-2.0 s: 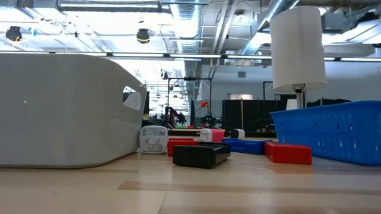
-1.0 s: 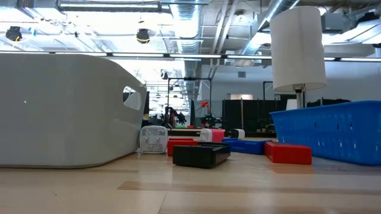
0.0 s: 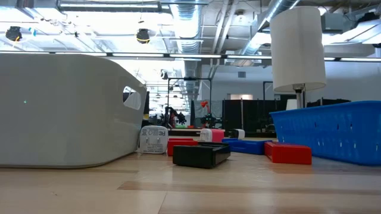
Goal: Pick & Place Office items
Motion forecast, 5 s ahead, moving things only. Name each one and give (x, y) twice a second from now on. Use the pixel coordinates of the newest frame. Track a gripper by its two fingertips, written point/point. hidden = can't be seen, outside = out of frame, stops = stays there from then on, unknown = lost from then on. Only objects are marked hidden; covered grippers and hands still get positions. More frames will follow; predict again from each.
red wall charger: hidden hidden hidden hidden (33, 27) (38, 29) (41, 42) (40, 56) (32, 67) (32, 74) (31, 68)
robot's left gripper: outside outside outside outside (46, 17)/outside (60, 16)/outside (68, 31)/(52, 12) (65, 48)/(47, 31) (53, 56)/(33, 41) (53, 64)/(34, 52) (62, 37)/(45, 20)

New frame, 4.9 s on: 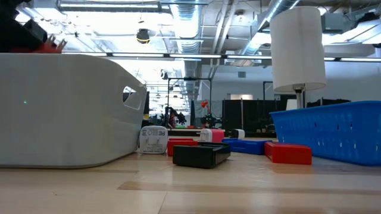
robot's left gripper: (55, 54)/(35, 39) outside outside outside outside outside outside outside outside outside outside

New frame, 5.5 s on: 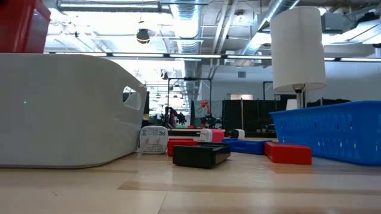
red wall charger: (18, 27) (34, 73) hidden hidden hidden hidden hidden hidden hidden hidden hidden
robot's left gripper: (18, 18)/outside (39, 67)/(20, 57) (34, 83)/(13, 75) (39, 84)/(18, 76) (45, 82)/(31, 76) (106, 18)/(102, 9) (155, 13)/(154, 4) (188, 51)/(188, 38) (202, 106)/(211, 102) (210, 123)/(222, 123) (207, 131)/(216, 131)

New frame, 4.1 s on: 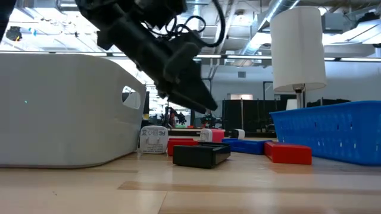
pink and white wall charger: (213, 136) (213, 136) (213, 136) (213, 136) (219, 88) (143, 17) (116, 17) (107, 35) (101, 46) hidden hidden
robot's left gripper: (205, 111)/(215, 108) (207, 127)/(218, 127) (206, 131)/(215, 131) (206, 144)/(213, 144) (216, 102)/(222, 98) (150, 13)/(148, 1) outside (72, 41)/(53, 25) (95, 64)/(77, 52) (90, 81)/(68, 68) (92, 111)/(64, 102)

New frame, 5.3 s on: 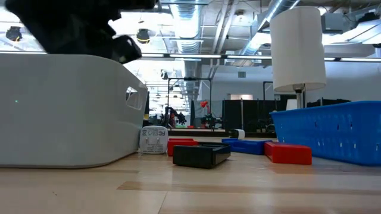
robot's left gripper: (105, 96)/(81, 85) outside (185, 31)/(179, 3) (179, 50)/(176, 28) outside outside outside outside outside outside outside
robot's right gripper: outside outside outside outside outside (209, 8)/(207, 37) (191, 54)/(190, 80) (161, 4)/(158, 37) (182, 41)/(181, 58) (184, 72)/(179, 84) (154, 96)/(151, 106)

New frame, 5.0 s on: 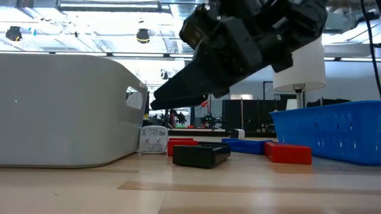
blue and white wall charger: (154, 140) (154, 140) (154, 140) (154, 140) (155, 135) (143, 125) (136, 131) (135, 139) (138, 138) (143, 137) (148, 136)
white plastic bin: (68, 111) (68, 111) (68, 111) (68, 111) (68, 111) (57, 111) (51, 111) stops
small black tray: (202, 155) (202, 155) (202, 155) (202, 155) (202, 155) (208, 155) stops
small red tray: (182, 146) (182, 146) (182, 146) (182, 146) (183, 147) (191, 148) (195, 148) stops
robot's right gripper: (154, 96)/(151, 106) (154, 112)/(155, 117) (155, 125)/(156, 128) (155, 125)/(156, 128) (153, 129)/(156, 131) (146, 138)/(148, 140) (151, 103)/(151, 104) (142, 88)/(145, 93) (137, 103)/(135, 103) (137, 143)/(133, 134) (140, 149)/(138, 144)

